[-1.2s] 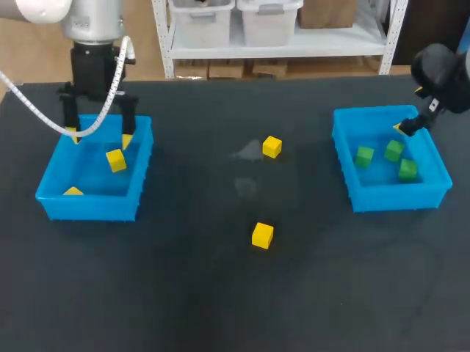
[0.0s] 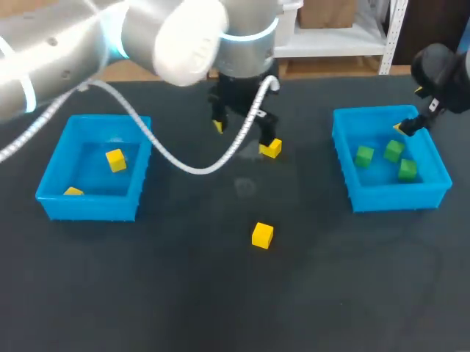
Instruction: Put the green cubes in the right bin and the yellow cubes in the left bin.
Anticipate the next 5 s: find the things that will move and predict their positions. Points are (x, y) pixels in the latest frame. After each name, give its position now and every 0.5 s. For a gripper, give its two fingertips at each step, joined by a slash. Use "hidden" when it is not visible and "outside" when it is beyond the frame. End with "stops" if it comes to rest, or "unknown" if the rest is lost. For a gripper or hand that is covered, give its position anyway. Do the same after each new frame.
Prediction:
yellow cube: (272, 147) (272, 147) (267, 146) (231, 115) (180, 141) (129, 168) (89, 188) stops
robot's left gripper: (224, 130)/(259, 149) (244, 135)/(278, 153) (257, 145)/(273, 152) (225, 118)/(238, 123) (132, 112)/(146, 116) (82, 148)/(108, 152) (121, 130)/(163, 143) (184, 153)/(217, 178) (227, 182)/(245, 219) (230, 202)/(243, 241) (255, 199)/(274, 236)

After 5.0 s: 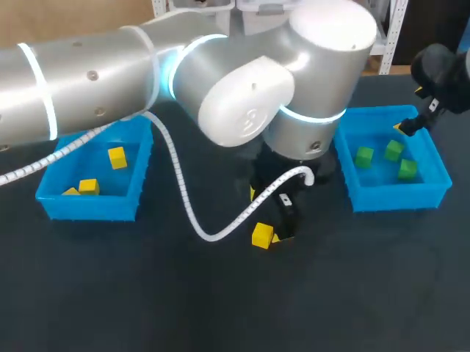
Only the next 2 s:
yellow cube: (262, 235) (262, 235) (262, 235) (236, 204) (203, 165)
robot's left gripper: (255, 199)/(274, 236) (253, 202)/(275, 239) (246, 212)/(270, 247) (255, 219)/(267, 233) (222, 162)/(237, 174)

